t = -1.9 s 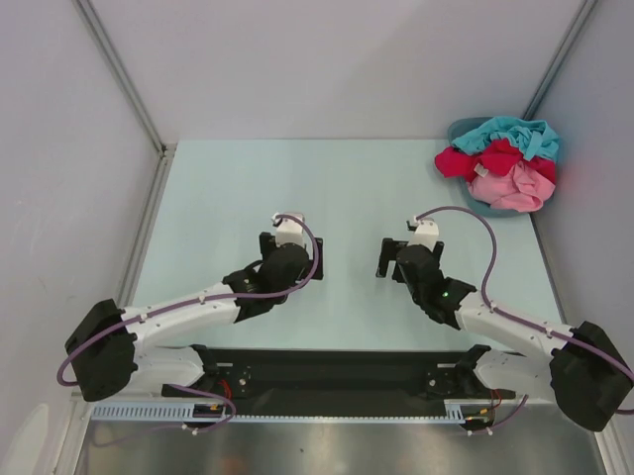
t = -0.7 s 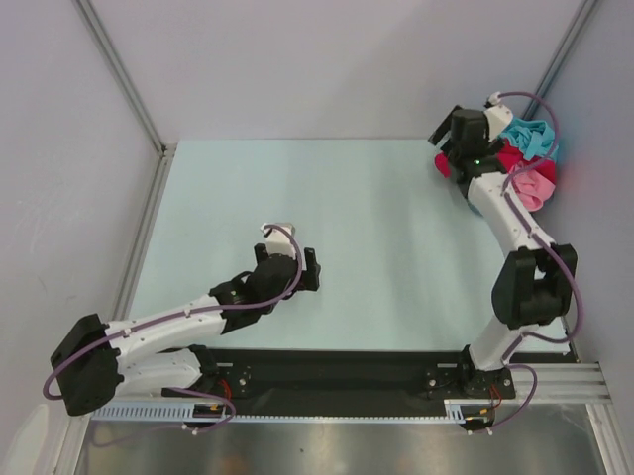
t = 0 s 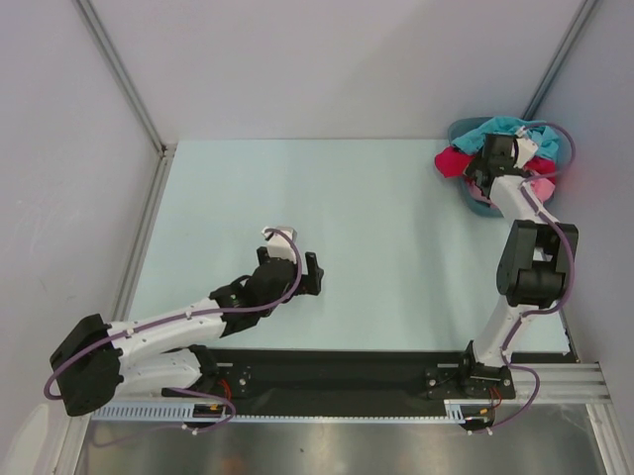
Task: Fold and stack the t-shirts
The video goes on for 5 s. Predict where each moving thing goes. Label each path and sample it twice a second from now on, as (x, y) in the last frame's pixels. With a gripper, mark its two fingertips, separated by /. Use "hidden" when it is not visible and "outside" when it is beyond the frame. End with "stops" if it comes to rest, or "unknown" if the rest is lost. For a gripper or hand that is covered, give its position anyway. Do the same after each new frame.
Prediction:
red t-shirt: (493, 163) (493, 163) (493, 163) (493, 163) (493, 163) (493, 163) (493, 163) (475, 157) (444, 162) (424, 176) (388, 215)
robot's left gripper: (290, 266)/(321, 270) (293, 269)/(323, 273) (298, 275)/(328, 280) (304, 275)/(332, 281) (304, 275)/(333, 280) (304, 275)/(333, 280) (304, 275)/(332, 281) (305, 277)/(334, 283) (310, 288)/(338, 294) (312, 294)/(340, 300) (310, 262)/(342, 264)
robot's right gripper: (478, 176)/(504, 195) (493, 163)/(516, 185) (495, 142)/(513, 166) (486, 141)/(503, 164) (480, 156)/(497, 179) (487, 154)/(498, 169) (494, 156)/(494, 156) (467, 117)/(467, 117) (469, 66)/(469, 66) (413, 81)/(413, 81) (357, 159)/(357, 159)

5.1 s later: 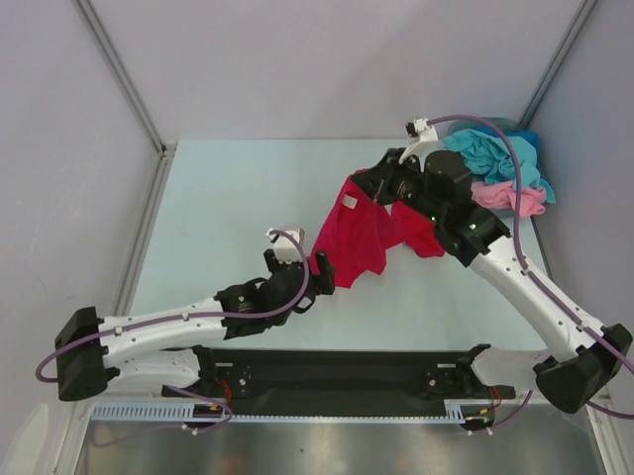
red t-shirt: (376, 229) (373, 235) (369, 235) (357, 229) (347, 229) stops
robot's left gripper: (301, 265)/(333, 266) (279, 253)/(311, 249) (289, 248)/(320, 244) (294, 281)/(324, 280) (291, 295)/(321, 296) (294, 294)/(323, 295) (293, 288)/(324, 289) (275, 239)/(306, 232) (287, 266)/(314, 261) (283, 265)/(310, 260) (282, 271)/(309, 266)
robot's right gripper: (355, 176)/(355, 176) (355, 195)/(355, 195) (327, 220)/(327, 220) (283, 191)/(283, 191) (260, 197)/(260, 197) (261, 211)/(283, 210) (326, 152)/(359, 153) (371, 212)/(402, 218) (398, 228)/(427, 239) (419, 244)/(445, 262) (425, 256)/(448, 277)

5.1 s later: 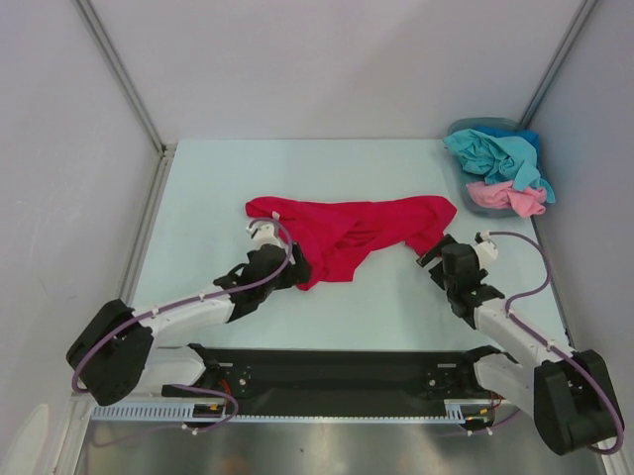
red t-shirt: (345, 231) (345, 231) (345, 231) (345, 231) (345, 231) (345, 231) (347, 230) (355, 230) (350, 241) (344, 252) (342, 259)
robot's left gripper: (282, 271)/(309, 266) (291, 277)/(318, 274) (290, 279)/(317, 276) (288, 282)/(316, 279) (304, 273)/(331, 271) (313, 278)/(315, 277) (306, 272)/(306, 272) (287, 244)/(287, 244) (245, 239)/(245, 239) (247, 279)/(247, 279) (251, 293)/(251, 293)
robot's right gripper: (425, 254)/(447, 276) (423, 248)/(444, 269) (417, 234)/(437, 255) (416, 223)/(435, 243) (419, 230)/(436, 248) (428, 242)/(428, 242) (432, 236)/(432, 236) (459, 226)/(459, 226) (472, 231)/(472, 231) (455, 259)/(455, 259) (447, 268)/(447, 268)

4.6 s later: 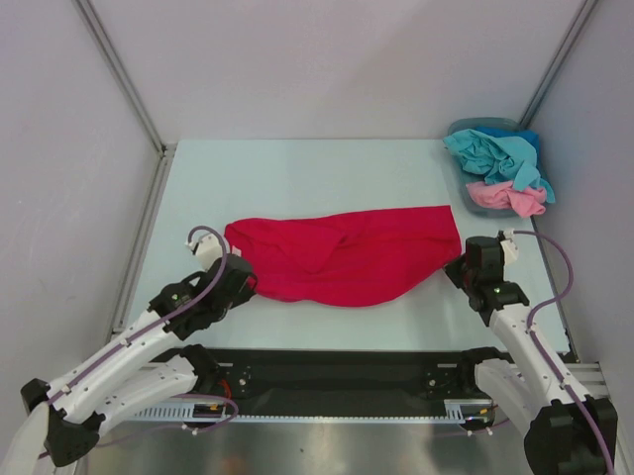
red t-shirt: (343, 255) (341, 261) (340, 266) stops
robot's left gripper: (247, 284)/(247, 284) (248, 299)/(253, 296) (241, 305)/(249, 301) (245, 304)/(253, 300) (261, 275)/(278, 270) (282, 252)/(301, 249) (285, 260)/(303, 258) (288, 269)/(306, 267) (287, 276)/(304, 273) (297, 268)/(314, 265) (302, 265)/(318, 261)
robot's right gripper: (448, 264)/(448, 264) (448, 272)/(448, 272) (457, 281)/(460, 286) (449, 278)/(463, 295) (438, 248)/(454, 263) (445, 227)/(459, 241) (433, 244)/(445, 258) (434, 237)/(445, 251) (433, 234)/(443, 248) stops

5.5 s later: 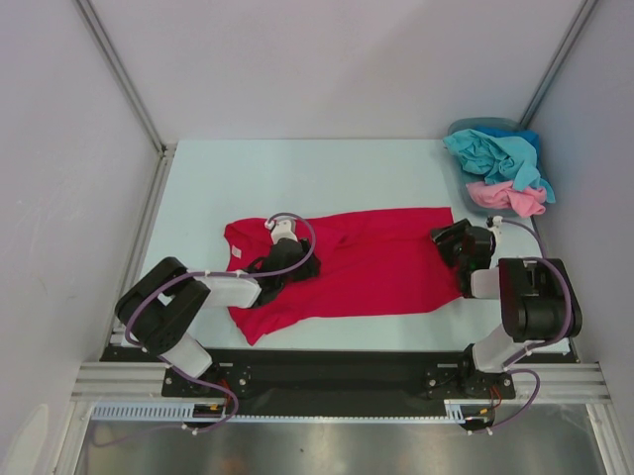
red t-shirt: (341, 268) (343, 267) (345, 268) (345, 267) (346, 265) (346, 260) (344, 249) stops
robot's left gripper: (302, 264)/(318, 261) (303, 265)/(315, 263) (305, 262)/(305, 262) (293, 235)/(293, 235) (291, 178)/(291, 178) (269, 179)/(269, 179) (254, 146)/(254, 146) (260, 139)/(260, 139) (247, 138)/(265, 132) (263, 173)/(282, 165) (269, 258)/(287, 252)
robot's right gripper: (433, 230)/(441, 243) (441, 222)/(442, 224) (442, 223)/(442, 223) (444, 211)/(444, 211) (443, 197)/(443, 197) (436, 182)/(436, 182) (430, 148)/(430, 148) (426, 155)/(428, 157) (424, 143)/(435, 158) (422, 150)/(436, 165) (430, 216)/(447, 234)

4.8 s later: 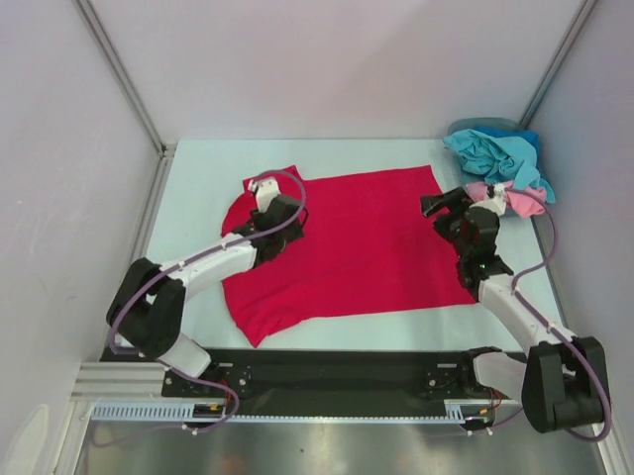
robot's left gripper: (275, 230)/(293, 225) (274, 280)/(292, 274) (269, 298)/(284, 293) (261, 322)/(276, 317) (259, 334)/(275, 331) (260, 333)/(276, 331) (275, 321)/(275, 321) (277, 299)/(278, 299) (268, 287)/(279, 289) (268, 323)/(278, 325) (266, 331)/(275, 331)
robot's right gripper: (423, 196)/(439, 213) (432, 232)/(449, 251) (425, 254)/(443, 270) (423, 256)/(442, 271) (417, 261)/(436, 275) (417, 263)/(436, 278) (418, 262)/(435, 275) (417, 265)/(434, 278) stops

